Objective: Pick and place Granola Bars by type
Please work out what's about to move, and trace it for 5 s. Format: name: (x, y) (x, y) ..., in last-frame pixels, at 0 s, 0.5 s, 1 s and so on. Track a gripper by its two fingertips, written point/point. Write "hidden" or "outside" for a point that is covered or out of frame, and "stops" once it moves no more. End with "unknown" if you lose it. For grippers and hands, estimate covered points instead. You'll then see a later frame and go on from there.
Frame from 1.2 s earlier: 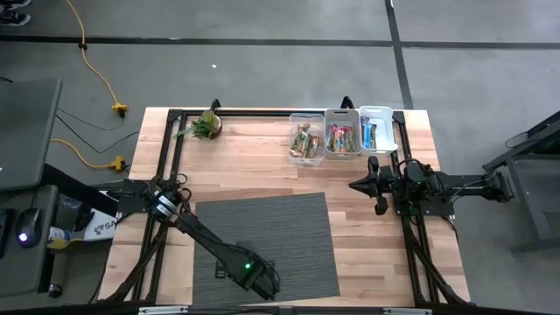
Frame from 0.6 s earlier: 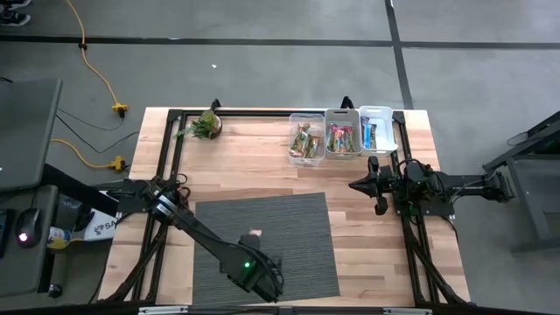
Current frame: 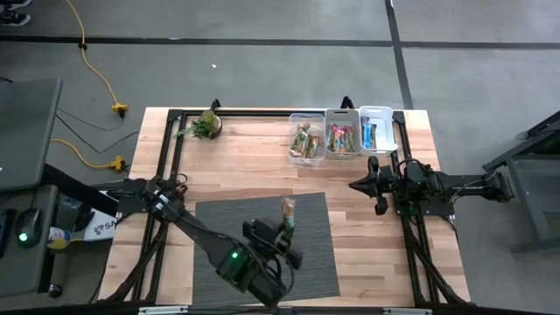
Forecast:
wrapped granola bar: (287, 220) (316, 169) (342, 116) (324, 96) (305, 114) (302, 131) (301, 138) stops
robot's left gripper: (288, 221)/(294, 225) (322, 182)/(329, 187) (340, 130)/(346, 133) (326, 111)/(332, 110) (304, 115)/(311, 114) (304, 135)/(310, 134) (304, 144)/(310, 144) (305, 143)/(313, 144) (316, 131)/(327, 132) (330, 109)/(334, 111) (304, 101)/(304, 101)

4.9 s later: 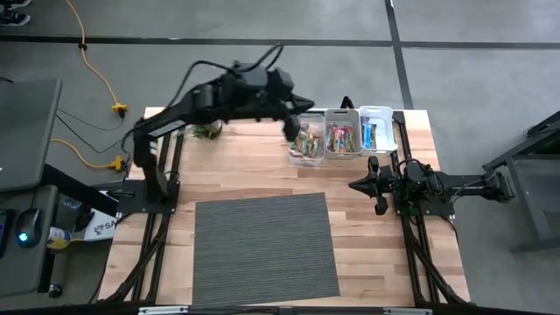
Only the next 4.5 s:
robot's left gripper: (313, 102)/(314, 102) (268, 107)/(268, 107) (225, 129)/(225, 129) (204, 155)/(204, 155) (207, 164)/(207, 164) (214, 171)/(214, 171) (222, 182)/(222, 182) (225, 184)/(225, 184) stops

